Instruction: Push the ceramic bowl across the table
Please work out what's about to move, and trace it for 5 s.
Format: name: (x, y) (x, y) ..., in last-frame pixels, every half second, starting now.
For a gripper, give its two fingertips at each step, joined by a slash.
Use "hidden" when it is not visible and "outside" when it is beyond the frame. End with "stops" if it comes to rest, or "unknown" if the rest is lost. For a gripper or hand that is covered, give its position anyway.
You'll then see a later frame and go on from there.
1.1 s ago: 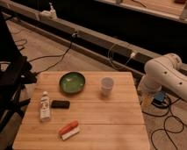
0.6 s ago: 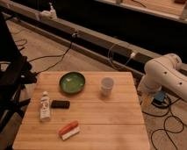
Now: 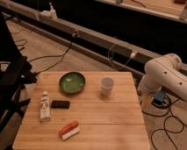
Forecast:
robot's right gripper: (144, 106)/(140, 88) (144, 104)/(140, 90) (142, 98)/(142, 96) (129, 94)/(128, 93) (104, 92)/(104, 91) (90, 100)/(89, 98) (88, 100)/(87, 98) (81, 98)/(80, 97) (82, 94)/(81, 93) (84, 90)/(83, 89) (84, 89)/(84, 88)

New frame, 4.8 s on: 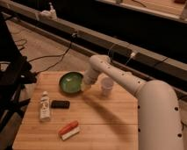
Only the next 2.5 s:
green ceramic bowl: (72, 83) (72, 83) (72, 83) (72, 83) (65, 83) (56, 84)
robot's right gripper: (83, 90)/(83, 89) (87, 88)/(87, 87) (89, 87)/(89, 86) (87, 88)/(86, 87) (80, 87)/(79, 86) (72, 87)/(71, 86)

